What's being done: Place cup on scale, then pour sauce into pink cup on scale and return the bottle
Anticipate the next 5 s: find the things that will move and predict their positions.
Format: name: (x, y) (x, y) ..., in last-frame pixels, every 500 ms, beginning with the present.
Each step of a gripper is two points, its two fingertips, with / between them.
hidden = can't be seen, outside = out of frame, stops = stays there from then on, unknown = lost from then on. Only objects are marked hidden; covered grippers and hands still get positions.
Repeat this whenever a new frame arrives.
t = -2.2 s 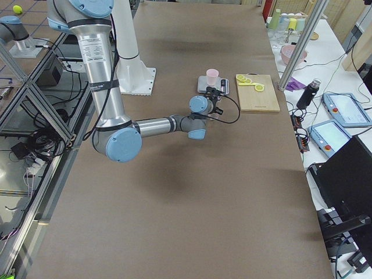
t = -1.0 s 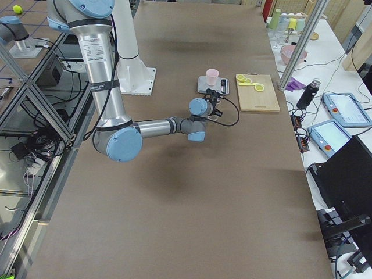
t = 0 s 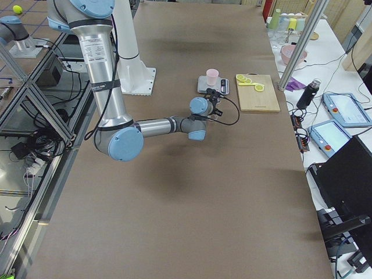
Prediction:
robot's right gripper: (210, 108)/(219, 113) (208, 107)/(221, 113) (207, 109)/(220, 115) (200, 116)/(213, 122) (203, 130)/(216, 138) (213, 161)/(223, 175) (218, 187)/(223, 206) (225, 179)/(228, 198) (224, 166)/(225, 184) (211, 177)/(210, 195) (204, 182)/(202, 201)

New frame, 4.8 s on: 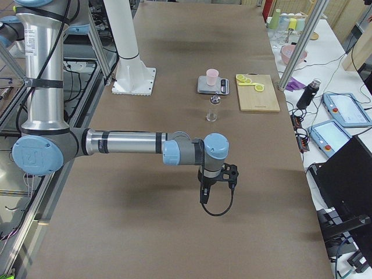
robot's right gripper: (205, 182)/(203, 201) (204, 181)/(202, 200) (200, 179)/(198, 198) (200, 176)/(198, 195) (198, 177)/(196, 196) (198, 176)/(195, 195) (197, 176)/(195, 195) (194, 173)/(192, 192) stops

